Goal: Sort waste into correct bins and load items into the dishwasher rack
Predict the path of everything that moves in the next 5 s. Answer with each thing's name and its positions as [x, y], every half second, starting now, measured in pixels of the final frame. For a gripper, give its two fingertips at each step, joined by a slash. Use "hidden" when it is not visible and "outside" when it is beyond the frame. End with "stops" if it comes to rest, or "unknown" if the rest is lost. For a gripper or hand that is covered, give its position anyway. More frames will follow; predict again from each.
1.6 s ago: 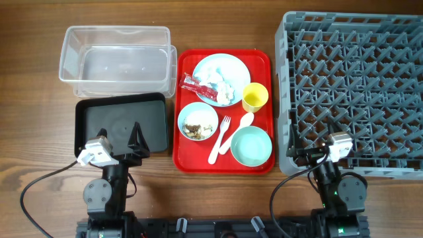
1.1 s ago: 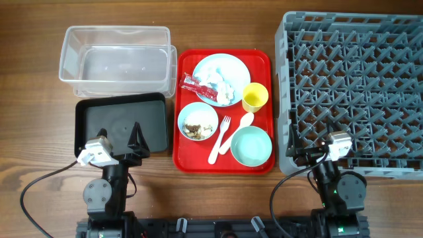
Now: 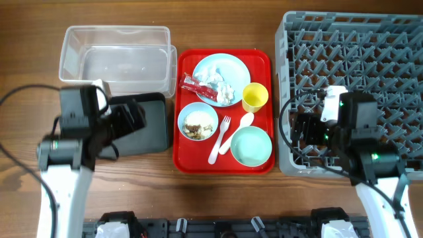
large crumpled white napkin: [210, 75] [206, 64] [203, 53] [200, 44] hidden [122, 61] stops
red wrapper: [199, 87] [199, 87] [199, 88] [199, 88] [199, 87] [201, 88] [202, 86] [206, 81] [207, 83] [209, 83] [211, 78]
robot's left gripper: [111, 124]/[143, 111] [157, 65]/[189, 62] [198, 76]/[213, 77] [166, 41]/[166, 41] [167, 77]/[193, 72] [183, 94]/[205, 84] [182, 85]/[201, 78] [190, 84]/[194, 82] [191, 77]/[204, 72] [199, 85]/[213, 81] [202, 83]/[216, 79]

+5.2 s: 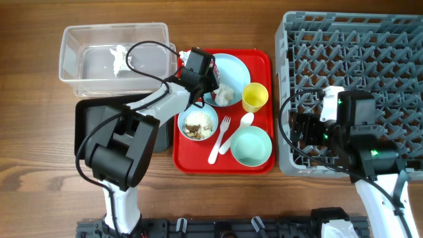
small crumpled white napkin: [224, 94] [224, 94] [224, 95] [224, 94] [221, 89] hidden hidden hidden [118, 69] stops
red wrapper: [212, 74] hidden hidden [123, 81] stops
light blue bowl: [198, 121] [198, 121] [198, 121] [198, 121] [198, 121] [198, 121] [198, 120] [198, 118] [172, 117] [134, 112] [133, 108]
rice and food scraps: [198, 126] [198, 126] [198, 126] [198, 126] [198, 126] [198, 125] [198, 124] [198, 123] [171, 120] [130, 123] [129, 130]
robot's left gripper: [209, 80]/[210, 80] [172, 44]/[172, 44] [156, 51]/[170, 45] [213, 86]/[230, 89] [206, 68]/[206, 68] [122, 50]/[136, 46] [203, 106]/[218, 107] [220, 124]/[220, 124] [187, 104]/[187, 104] [139, 108]/[139, 108] [124, 96]/[124, 96]

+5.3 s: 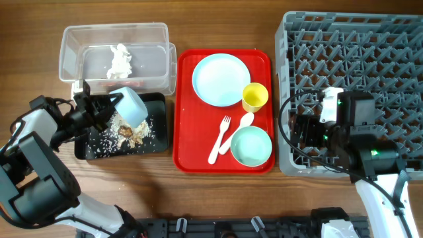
light blue bowl: [130, 106] [162, 115] [194, 123] [199, 124] stops
yellow cup: [254, 97] [254, 97] [254, 97] [249, 100] [241, 86] [247, 93] [270, 95] [341, 99] [401, 108] [410, 126] [402, 132]
robot's left gripper: [123, 96]/[123, 96] [146, 96]/[146, 96] [209, 128]/[221, 131] [234, 95]/[243, 96] [222, 82]/[222, 82] [242, 97]/[242, 97] [241, 98]/[242, 96] [186, 104]/[199, 101] [172, 96]/[187, 95] stops
robot's right gripper: [291, 123]/[324, 127] [291, 123]/[324, 127] [291, 123]/[324, 128] [291, 123]/[324, 128] [249, 115]/[264, 111] [243, 101]/[249, 94] [244, 100]/[248, 95] [288, 88]/[306, 95] [398, 102]/[419, 121] [405, 117]/outside [395, 116]/[419, 143]

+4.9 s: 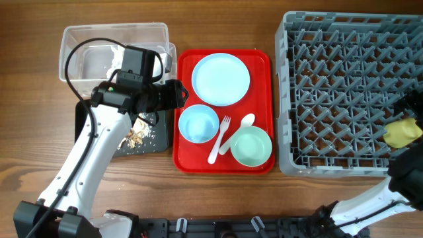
light blue bowl: [199, 124] [199, 124] [199, 124] [198, 123] [194, 121] [194, 121] [194, 121] [194, 121] [194, 121] [225, 109] [302, 78]
mint green bowl: [251, 146] [251, 146] [251, 146] [254, 128] [290, 62] hidden hidden [404, 76] [399, 76] stops
white plastic spoon: [237, 134] [237, 134] [237, 134] [231, 129] [227, 124] stops
white plastic fork: [219, 139] [219, 139] [219, 139] [215, 138] [210, 136] stops
robot's left gripper: [172, 96]/[187, 95] [166, 104]/[187, 102] [130, 115]/[151, 100] [130, 115]/[151, 100] [130, 115]/[151, 100] [130, 115]/[151, 99] [130, 115]/[151, 99] [130, 115]/[151, 99] [111, 125]/[137, 105] [103, 128]/[128, 105] [103, 128]/[128, 105]
robot's right gripper: [396, 117]/[421, 143] [304, 72]/[334, 77] [242, 134]/[265, 123] [260, 135]/[261, 135] [369, 44]/[370, 44] outside outside [383, 48]/[418, 45] [224, 92]/[248, 88] [213, 120]/[215, 120] [242, 83]/[242, 83]

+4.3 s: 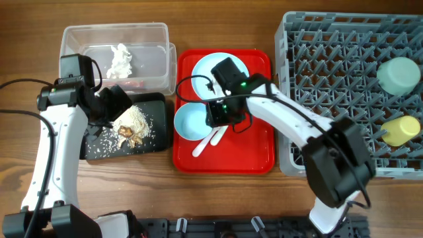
light blue bowl: [194, 121] [271, 91] [348, 60] [405, 38] [380, 50] [369, 52] [368, 52] [368, 52] [368, 52] hidden hidden
light blue plate: [221, 79] [221, 79] [221, 79] [221, 79] [221, 79] [221, 79] [221, 79] [221, 79] [228, 64] [346, 20] hidden
robot's right gripper: [209, 123]/[221, 123] [217, 120]/[217, 120] [401, 13]/[401, 14] [413, 39]/[413, 39] [375, 40]/[396, 37] [283, 34]/[312, 30] [225, 74]/[249, 74] [232, 77]/[254, 80] [257, 64]/[257, 64] [395, 14]/[395, 14] [352, 41]/[372, 37]

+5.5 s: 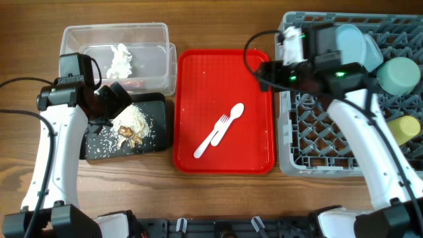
white plastic spoon: [227, 124] [227, 124] [244, 114] [261, 103] [288, 124] [293, 128] stops
white plastic fork: [211, 136] [212, 136] [212, 133] [211, 131] [211, 131] [211, 131] [211, 131] [224, 123] [257, 112] [304, 108] [299, 130]
robot's left gripper: [103, 125]/[128, 102] [103, 126]/[128, 103] [103, 126]/[128, 103] [103, 126]/[128, 103] [103, 126]/[128, 103] [103, 126]/[128, 103] [103, 126]/[128, 103] [103, 126]/[128, 103] [103, 126]/[128, 103] [128, 118]/[157, 101] [134, 129]/[166, 120]
robot's right gripper: [255, 76]/[284, 77] [232, 118]/[247, 124] [248, 112]/[252, 113] [264, 87]/[265, 87] [298, 97]/[308, 95] [222, 107]/[239, 110] [204, 126]/[218, 133] [216, 130]/[218, 131] [268, 89]/[271, 90] [298, 101]/[304, 102] [296, 85]/[313, 87]

